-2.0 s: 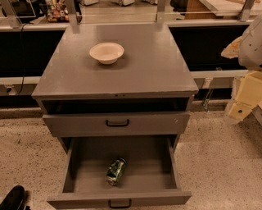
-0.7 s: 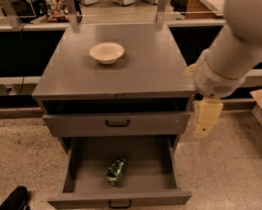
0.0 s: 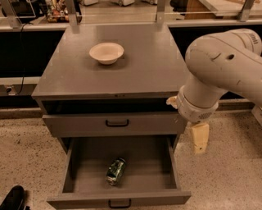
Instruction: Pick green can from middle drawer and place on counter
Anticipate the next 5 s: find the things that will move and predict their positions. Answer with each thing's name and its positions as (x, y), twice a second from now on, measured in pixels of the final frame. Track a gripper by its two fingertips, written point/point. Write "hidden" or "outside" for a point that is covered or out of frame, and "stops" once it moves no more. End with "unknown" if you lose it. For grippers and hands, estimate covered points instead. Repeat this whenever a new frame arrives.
robot gripper: (167, 103)/(199, 153) (152, 113)/(189, 159) (138, 129)/(183, 173) (132, 134)/(178, 171) (113, 155)/(162, 176) (112, 157)/(160, 176) (108, 161)/(155, 175) (106, 161)/(149, 173) (104, 162)/(144, 173) (102, 164)/(139, 175) (105, 168)/(132, 176)

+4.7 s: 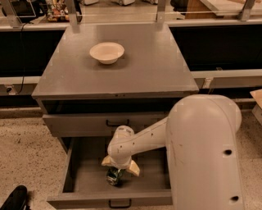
green can: (116, 171) (117, 172) (118, 169) (120, 164) (122, 159) (117, 141) (113, 123) (111, 106) (110, 98) (109, 93) (110, 87)
robot gripper: (102, 164)/(138, 176) (107, 170)/(129, 176) (109, 168)/(128, 172) (110, 163)/(130, 167) (111, 157)/(132, 162) (105, 139)/(129, 143) (99, 121)/(125, 123) (97, 105)/(124, 107) (95, 98)/(123, 100) (95, 94)/(122, 97) (97, 87)/(124, 92)

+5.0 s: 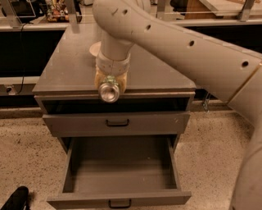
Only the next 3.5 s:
green can: (110, 87) (113, 80) (115, 74) (116, 70) (113, 72) stops
robot gripper: (97, 87)/(124, 92) (100, 81)/(126, 86) (102, 74)/(128, 80) (104, 68)/(129, 74) (101, 69)/(125, 75) (100, 69)/(124, 75) (94, 63)/(132, 73) (89, 57)/(140, 71)

